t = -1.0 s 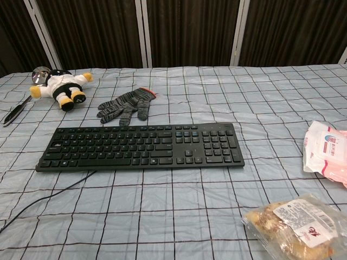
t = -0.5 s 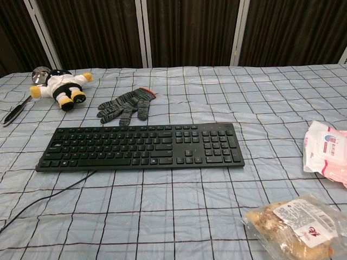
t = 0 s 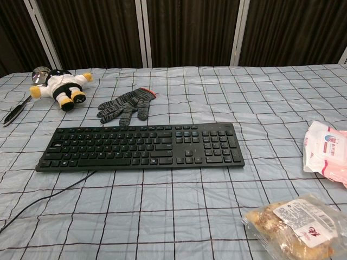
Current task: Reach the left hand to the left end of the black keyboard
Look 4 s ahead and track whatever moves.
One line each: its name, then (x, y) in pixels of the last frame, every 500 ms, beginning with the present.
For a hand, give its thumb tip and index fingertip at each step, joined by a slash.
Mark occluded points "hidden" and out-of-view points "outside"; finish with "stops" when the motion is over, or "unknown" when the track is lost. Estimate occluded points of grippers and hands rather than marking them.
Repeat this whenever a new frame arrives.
left robot hand: outside outside (8, 132)/(36, 118) (29, 138)/(54, 131) (41, 141)/(66, 135) (42, 145)/(67, 137) (40, 147)/(67, 138) (42, 138)/(68, 132) (15, 106)/(49, 87)

